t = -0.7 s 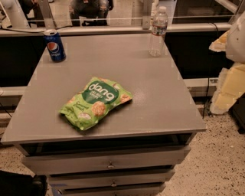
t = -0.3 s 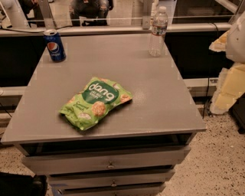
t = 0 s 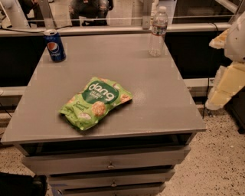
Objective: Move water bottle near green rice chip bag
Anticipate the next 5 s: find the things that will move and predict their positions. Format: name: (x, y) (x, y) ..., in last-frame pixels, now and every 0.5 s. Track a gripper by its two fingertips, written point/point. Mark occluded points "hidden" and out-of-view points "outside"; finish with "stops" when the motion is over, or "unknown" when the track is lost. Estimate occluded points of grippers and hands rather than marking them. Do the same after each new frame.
clear water bottle: (158, 33) (158, 33) (158, 33) (158, 33) (158, 33) (158, 33) (158, 33) (158, 33) (159, 32) (158, 35) (154, 44)
yellow-fingered robot gripper: (211, 107)/(210, 44) (194, 82)/(210, 30) (185, 66)/(208, 21) (180, 54)/(206, 14) (172, 51)/(202, 15) (159, 45)/(184, 20) (151, 39)/(173, 20) (146, 34)/(166, 20) (148, 33)/(162, 24) (149, 35)/(158, 29) (145, 46)/(156, 37)

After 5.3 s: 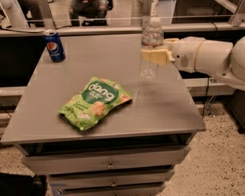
clear water bottle: (152, 49) (146, 62) (140, 69) (138, 74) (136, 77) (137, 78) (137, 78) (139, 77) (140, 76) (142, 75) (142, 75)
green rice chip bag: (95, 103) (95, 103) (95, 103) (92, 104) (90, 105) stops
yellow-fingered robot gripper: (142, 54)/(154, 43) (136, 66)/(149, 53) (130, 73)/(143, 60) (127, 78)/(141, 65) (126, 81)/(139, 68) (126, 82)/(139, 69) (127, 82)/(140, 68) (129, 82)/(141, 68) (131, 81)/(143, 67) (128, 85)/(150, 64) (143, 89)/(172, 59)

